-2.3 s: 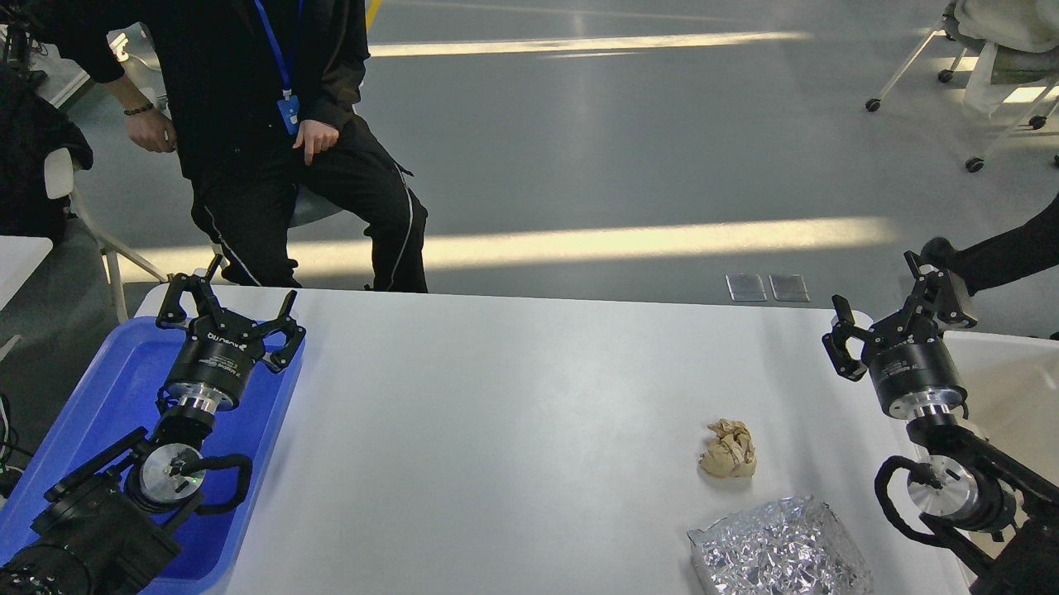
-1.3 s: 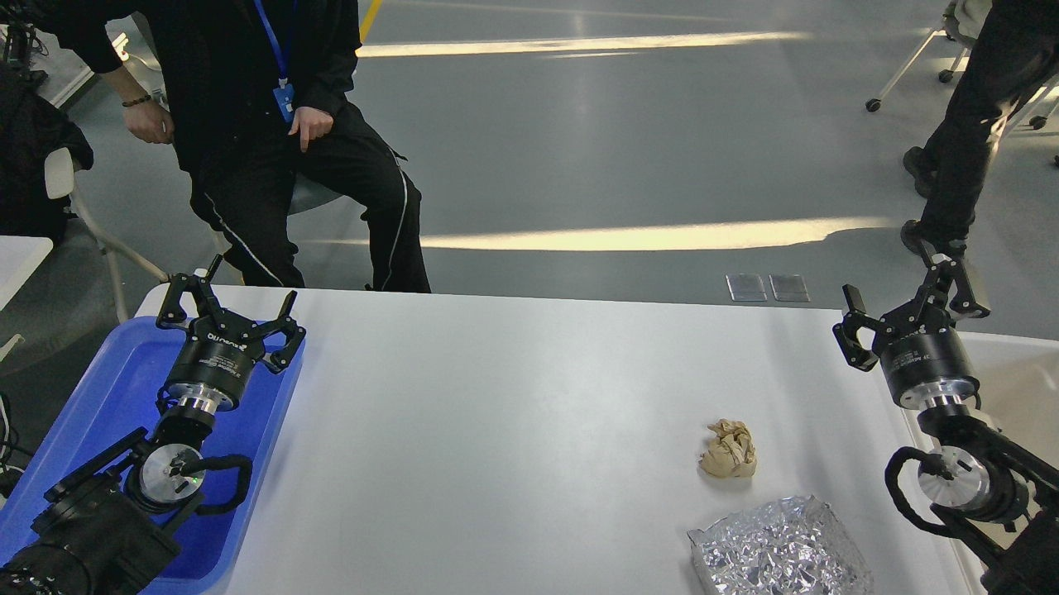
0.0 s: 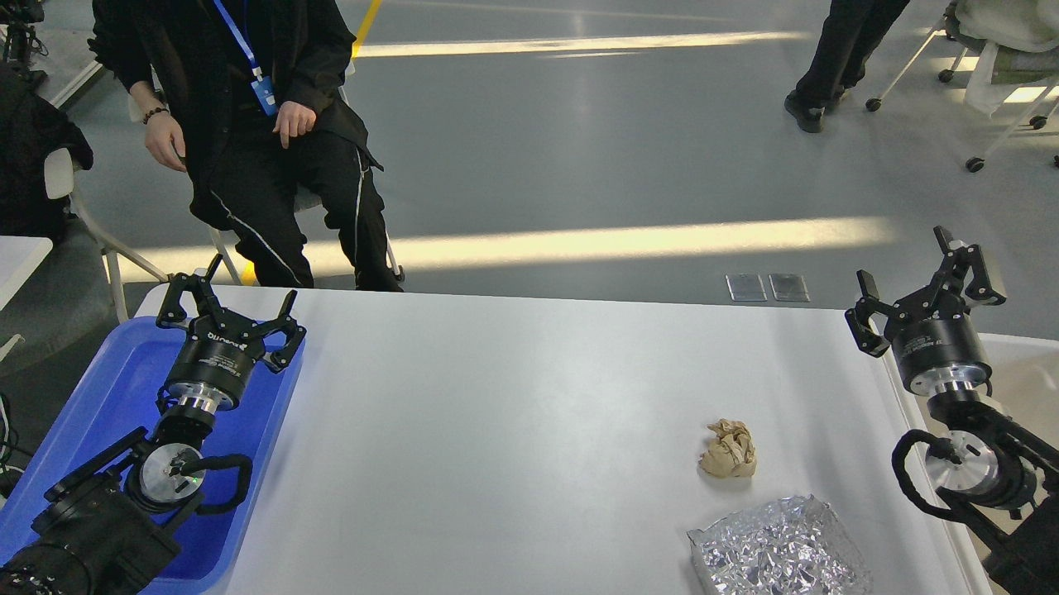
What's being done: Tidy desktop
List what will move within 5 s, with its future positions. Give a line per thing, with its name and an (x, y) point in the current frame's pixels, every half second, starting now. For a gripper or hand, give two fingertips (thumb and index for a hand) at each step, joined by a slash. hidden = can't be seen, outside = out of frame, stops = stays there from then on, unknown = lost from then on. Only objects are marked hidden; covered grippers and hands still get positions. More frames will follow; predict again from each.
hand on the left: (184, 152)/(182, 170) (216, 139)/(218, 156) (220, 155)/(219, 175) (221, 173)/(218, 197) stops
hand on the right: (275, 131)/(285, 147) (226, 126)/(224, 141) (190, 145)/(186, 164) (188, 160)/(185, 182) stops
robot's right gripper: (955, 229)/(881, 267) (939, 229)/(875, 278) (917, 230)/(872, 290) (946, 200)/(914, 270) (888, 264)/(910, 313) (847, 414)/(899, 426) (812, 525)/(862, 511) (809, 546)/(857, 529) (820, 545)/(820, 545) (828, 548)/(828, 548) (830, 558)/(830, 558)

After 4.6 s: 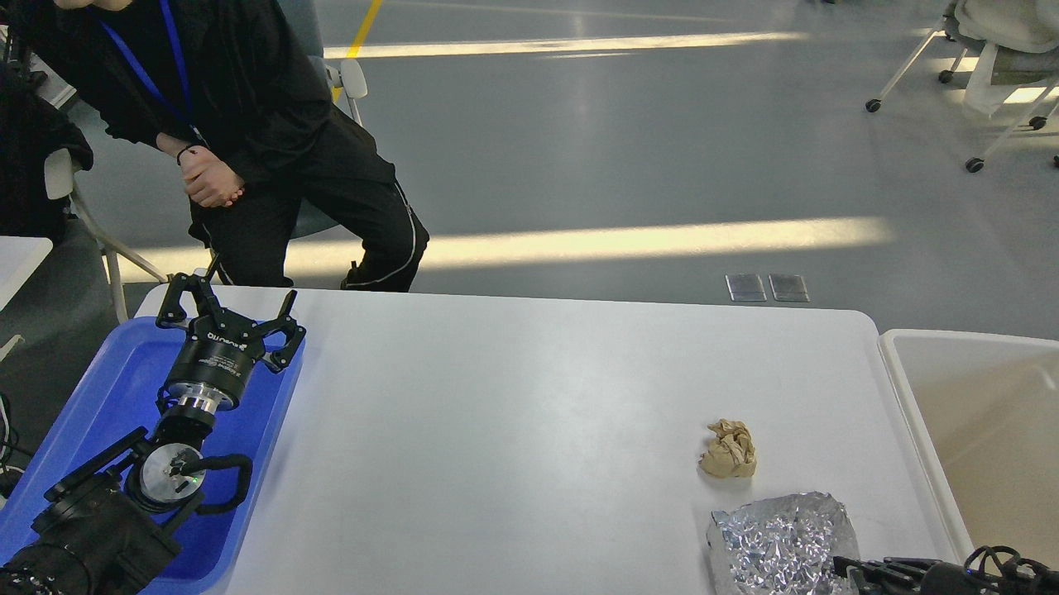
crinkled aluminum foil tray: (783, 550) (784, 549) (802, 493) (821, 434) (844, 379) (903, 334) (963, 289) (1029, 257) (1041, 319) (1052, 382) (1036, 426)
robot's right gripper: (827, 551)/(827, 551) (830, 561)/(830, 561) (824, 549)/(824, 549) (844, 468)/(844, 468) (888, 381)/(888, 381) (910, 358)/(910, 358) (983, 323)/(983, 323) outside outside outside outside

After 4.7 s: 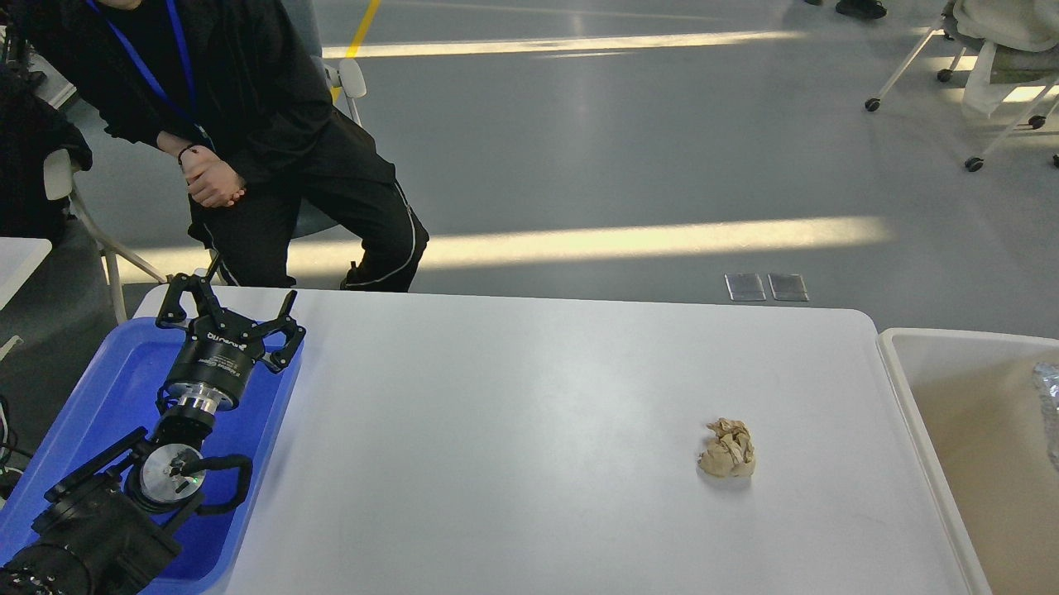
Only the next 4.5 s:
crinkled aluminum foil tray: (1051, 410) (1024, 440) (997, 469) hidden hidden hidden hidden hidden hidden hidden
hand on the left: (220, 174)/(218, 198) (220, 174)/(218, 198) (220, 174)/(218, 198) (220, 174)/(218, 198) (220, 174)/(218, 198) (220, 174)/(218, 198) (220, 170)/(218, 195) (220, 158)/(218, 181) (219, 145)/(217, 168) (217, 140)/(215, 164)
hand on the right: (187, 160)/(185, 183) (187, 160)/(185, 183) (187, 160)/(185, 183) (187, 160)/(185, 183) (187, 160)/(185, 183) (187, 160)/(185, 183) (188, 158)/(186, 181) (192, 149)/(189, 170) (193, 136)/(190, 157) (192, 132)/(189, 154)
robot's right gripper: outside outside outside outside outside outside outside (933, 266)/(869, 308) (872, 233)/(813, 276) (884, 246)/(829, 288)

